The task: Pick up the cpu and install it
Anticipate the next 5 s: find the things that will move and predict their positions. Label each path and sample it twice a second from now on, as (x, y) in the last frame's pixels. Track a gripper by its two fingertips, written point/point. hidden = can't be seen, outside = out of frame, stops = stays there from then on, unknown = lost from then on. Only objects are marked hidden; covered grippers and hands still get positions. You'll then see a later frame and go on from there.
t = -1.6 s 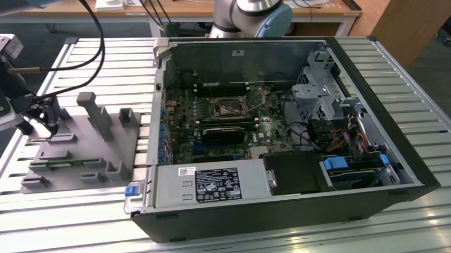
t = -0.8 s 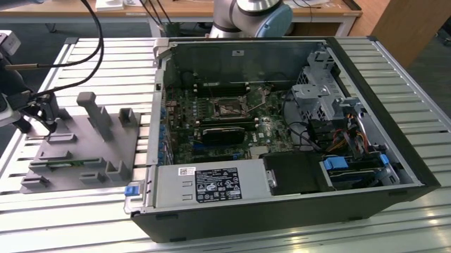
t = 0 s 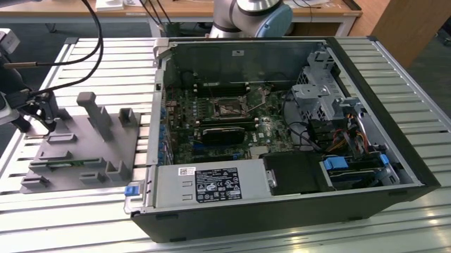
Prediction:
square silver CPU: (37, 128) (36, 127) (35, 126) (34, 124) (32, 122) (31, 121) (30, 120) (28, 119) (26, 117) (23, 114) (18, 109)
gripper: (56, 137)/(34, 138) (55, 136)/(33, 137) (54, 135)/(32, 136) (53, 134)/(30, 135) (52, 132)/(29, 133) (51, 131)/(28, 132) (50, 130)/(27, 131) (48, 129)/(25, 130) (46, 127)/(23, 128) (44, 124)/(20, 125) (40, 120)/(16, 121)

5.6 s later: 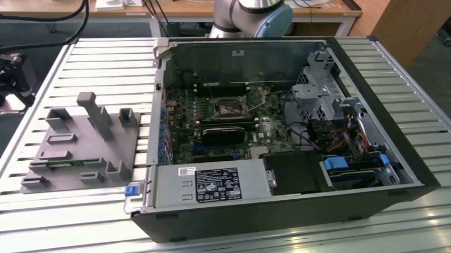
square silver CPU: (12, 103) (4, 95) (1, 88) (0, 84) hidden hidden hidden (6, 63) (13, 62) (21, 62) (30, 62)
gripper: (34, 113)/(8, 114) (27, 106)/(0, 107) (20, 99)/outside (13, 92)/outside (5, 83)/outside (2, 78)/outside (15, 78)/outside (28, 77)/outside (37, 76)/(7, 77) (45, 76)/(15, 76) (53, 75)/(23, 76)

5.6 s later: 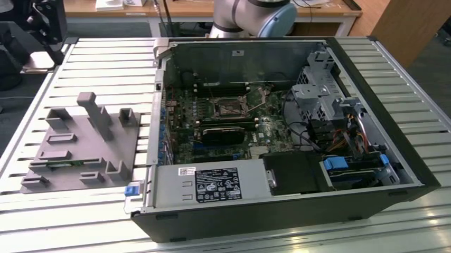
square silver CPU: (39, 62) (47, 62) (55, 61) (64, 61) (69, 61) (74, 60) (80, 60) (87, 60) (92, 60) (97, 60) (102, 60)
gripper: (62, 75)/(33, 75) (70, 74)/(41, 75) (78, 74)/(49, 75) (85, 74)/(57, 74) (91, 73)/(63, 74) (97, 73)/(68, 74) (102, 73)/(74, 73) (107, 73)/(79, 73) (112, 72)/(84, 73) (117, 72)/(89, 73) (121, 72)/(94, 72)

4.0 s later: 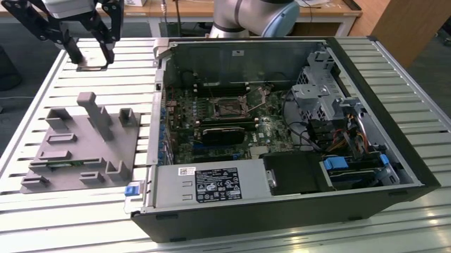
square silver CPU: (92, 60) (97, 60) (102, 60) (106, 59) (110, 59) (113, 59) (117, 59) (120, 59) (123, 59) (126, 59) (129, 59)
gripper: (112, 72)/(84, 73) (117, 72)/(89, 73) (121, 72)/(94, 72) (125, 72)/(98, 72) (129, 72)/(101, 72) (132, 71)/(105, 72) (135, 71)/(108, 72) (138, 71)/(111, 72) (141, 71)/(114, 71) (144, 71)/(117, 71) (146, 71)/(119, 71)

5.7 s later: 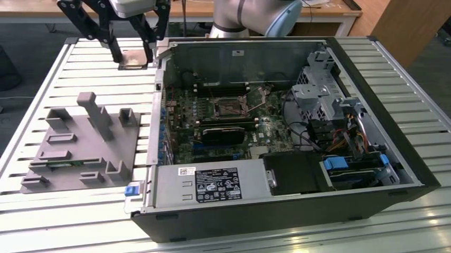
square silver CPU: (133, 59) (138, 59) (143, 58) (147, 58) (150, 58) (154, 58) (158, 58) (162, 58) (166, 58) (170, 58) (175, 58)
gripper: (150, 71)/(124, 71) (156, 70)/(129, 71) (160, 70)/(134, 70) (164, 70)/(137, 70) (166, 70)/(140, 70) (170, 70)/(143, 70) (174, 69)/(147, 70) (178, 69)/(151, 70) (182, 69)/(155, 69) (187, 69)/(161, 69) (190, 69)/(165, 69)

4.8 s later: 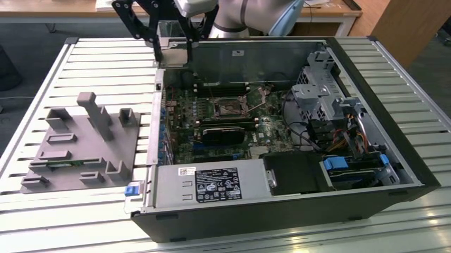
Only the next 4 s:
square silver CPU: (173, 58) (178, 57) (183, 57) (190, 57) (199, 57) (208, 56) (216, 56) (225, 55) (230, 54)
gripper: (189, 69)/(163, 69) (192, 68)/(167, 69) (196, 68)/(171, 69) (203, 68)/(178, 68) (213, 67)/(188, 68) (221, 67)/(196, 67) (229, 66)/(204, 66) (237, 65)/(212, 65) (244, 63)/(219, 64)

